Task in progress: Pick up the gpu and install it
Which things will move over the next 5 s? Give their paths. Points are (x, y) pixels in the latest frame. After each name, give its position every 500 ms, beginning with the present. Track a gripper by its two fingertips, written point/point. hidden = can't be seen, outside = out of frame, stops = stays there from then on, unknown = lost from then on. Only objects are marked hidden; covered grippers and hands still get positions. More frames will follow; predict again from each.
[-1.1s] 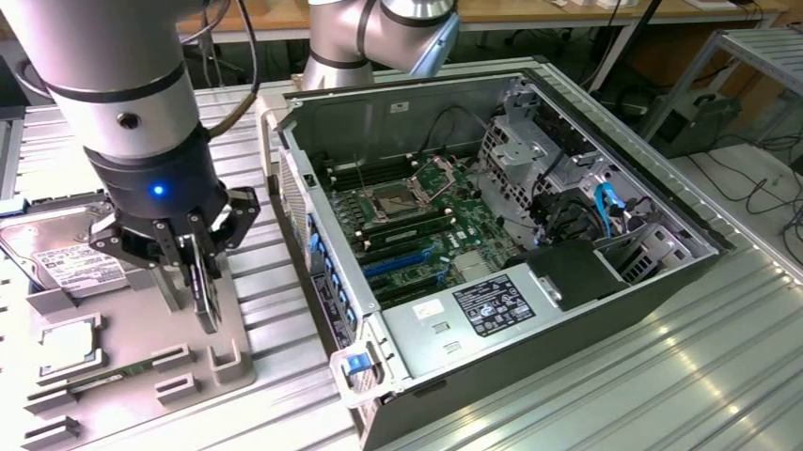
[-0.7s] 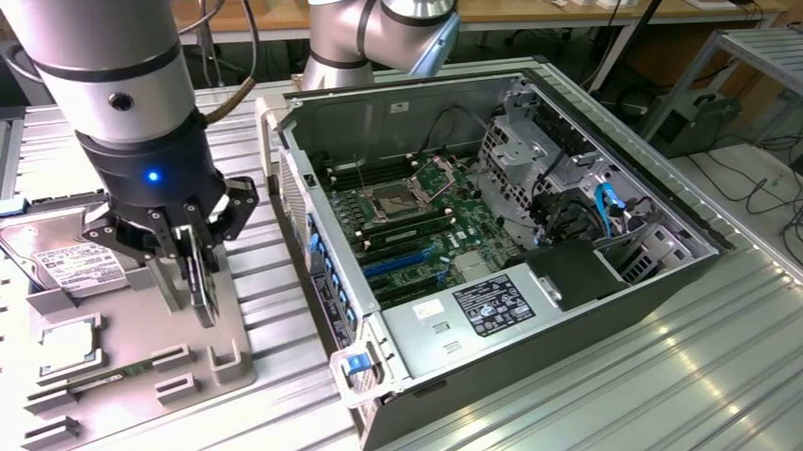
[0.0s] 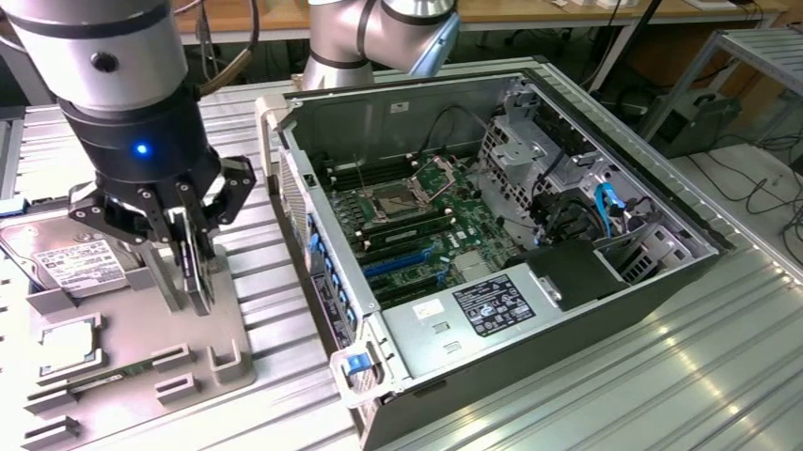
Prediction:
graphics card: (191, 258) (188, 249) (186, 239) (184, 231) (182, 222) (180, 215) (178, 209) (176, 202) (174, 196) (185, 191) (201, 188)
gripper: (206, 252)/(186, 257) (203, 244)/(182, 249) (200, 234)/(178, 239) (196, 223)/(174, 228) (197, 218)/(174, 223) (195, 216)/(172, 221) (191, 204)/(167, 208) (187, 191)/(162, 196) (188, 191)/(163, 195) (197, 189)/(173, 194) (213, 186)/(189, 191)

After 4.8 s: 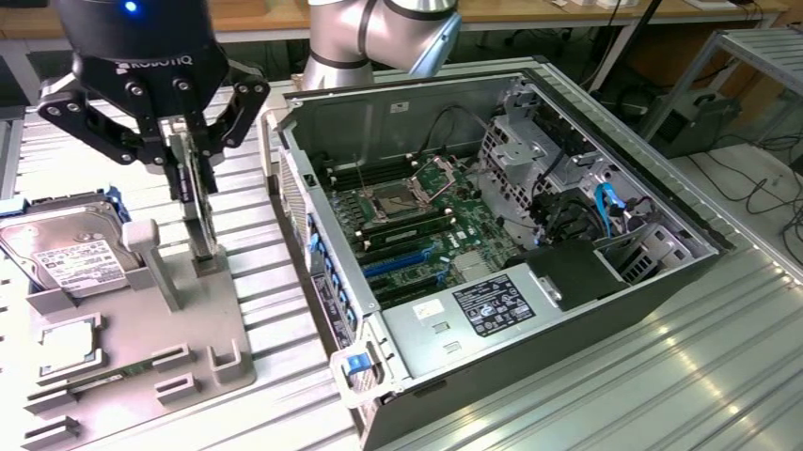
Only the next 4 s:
graphics card: (194, 189) (210, 185) (223, 182) (243, 179) (267, 174) (291, 170) (310, 167) (330, 164) (345, 162)
gripper: (207, 187)/(182, 192) (222, 184)/(198, 189) (239, 181)/(216, 186) (256, 178)/(233, 182) (276, 174)/(254, 179) (297, 170)/(277, 174) (315, 167)/(295, 171) (331, 164)/(312, 168) (348, 161)/(329, 165)

